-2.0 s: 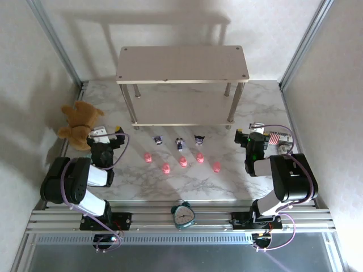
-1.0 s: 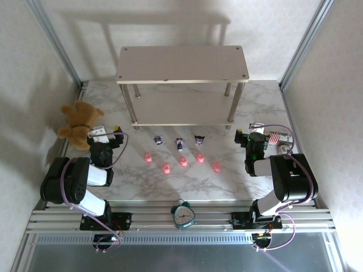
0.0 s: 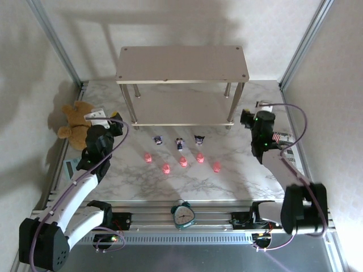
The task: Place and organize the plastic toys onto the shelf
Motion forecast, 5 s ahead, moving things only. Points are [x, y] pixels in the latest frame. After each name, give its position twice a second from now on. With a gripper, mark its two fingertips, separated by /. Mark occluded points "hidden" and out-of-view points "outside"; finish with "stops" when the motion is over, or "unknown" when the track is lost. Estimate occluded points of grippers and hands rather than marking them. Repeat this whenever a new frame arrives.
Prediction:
robot's left gripper: [103, 115]/[114, 113] [110, 116]/[120, 113] [112, 115]/[123, 112] [108, 116]/[119, 113] stops
robot's right gripper: [247, 111]/[264, 114] [216, 131]/[234, 133] [195, 137]/[214, 139] [194, 139]/[211, 141] [192, 140]/[207, 142] [195, 137]/[208, 139] [195, 139]/[204, 140] [196, 139]/[205, 140] [198, 135]/[207, 135] [203, 120]/[212, 120] [202, 119]/[210, 119]

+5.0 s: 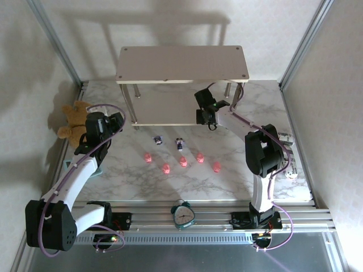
robot's right gripper: [202, 119]/[210, 119] [201, 115]/[210, 115] [201, 114]/[209, 114] [201, 114]/[209, 113] [201, 114]/[209, 113] [201, 114]/[209, 113] [201, 114]/[209, 113] [200, 114]/[210, 113] [199, 114]/[211, 113] [199, 115]/[213, 115] [205, 118]/[221, 118]

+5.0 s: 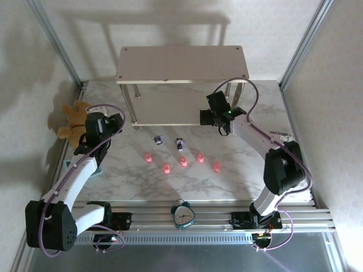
robot's right gripper: [205, 118]/[222, 118] [192, 138]/[206, 136] [178, 147]/[190, 146] [172, 144]/[183, 143] [175, 145]/[185, 144] [177, 145]/[184, 144] [178, 144]/[183, 144] [178, 135]/[183, 134] [176, 121]/[181, 121] [177, 115]/[181, 114] [179, 114]/[184, 114]

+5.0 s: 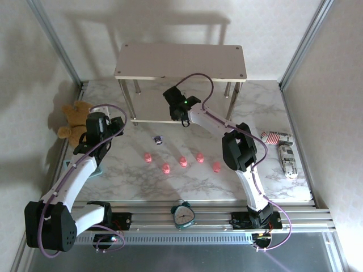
robot's left gripper: [111, 121]/[118, 119] [111, 121]/[119, 119] [111, 121]/[119, 119] [111, 121]/[119, 119] [111, 121]/[119, 119] [119, 122]/[128, 120] [134, 134]/[144, 132] [148, 144]/[159, 142] [153, 141]/[164, 139] stops
robot's right gripper: [179, 114]/[184, 114] [178, 114]/[183, 114] [178, 115]/[182, 115] [175, 116]/[185, 115] [173, 117]/[186, 117] [176, 119]/[190, 118] [183, 126]/[199, 125] [189, 124]/[208, 124] [200, 120]/[220, 121] [204, 118]/[224, 120] [205, 117]/[225, 120]

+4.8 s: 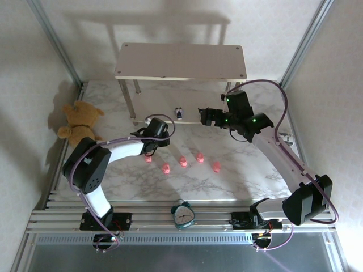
robot's left gripper: [154, 139]/[165, 137] [155, 138]/[164, 138] [156, 138]/[165, 138] [152, 126]/[161, 125] [153, 111]/[162, 111] [153, 112]/[162, 111] [153, 110]/[162, 109] stops

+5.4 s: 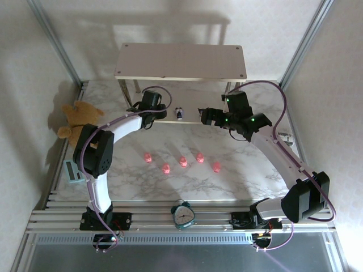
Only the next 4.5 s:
robot's left gripper: [152, 111]/[162, 110] [151, 110]/[163, 108] [151, 104]/[162, 102] [145, 104]/[157, 102] [143, 105]/[154, 103] [144, 109]/[155, 105] [147, 109]/[157, 102] [149, 108]/[157, 100] [150, 108]/[158, 101] [149, 109]/[156, 103]

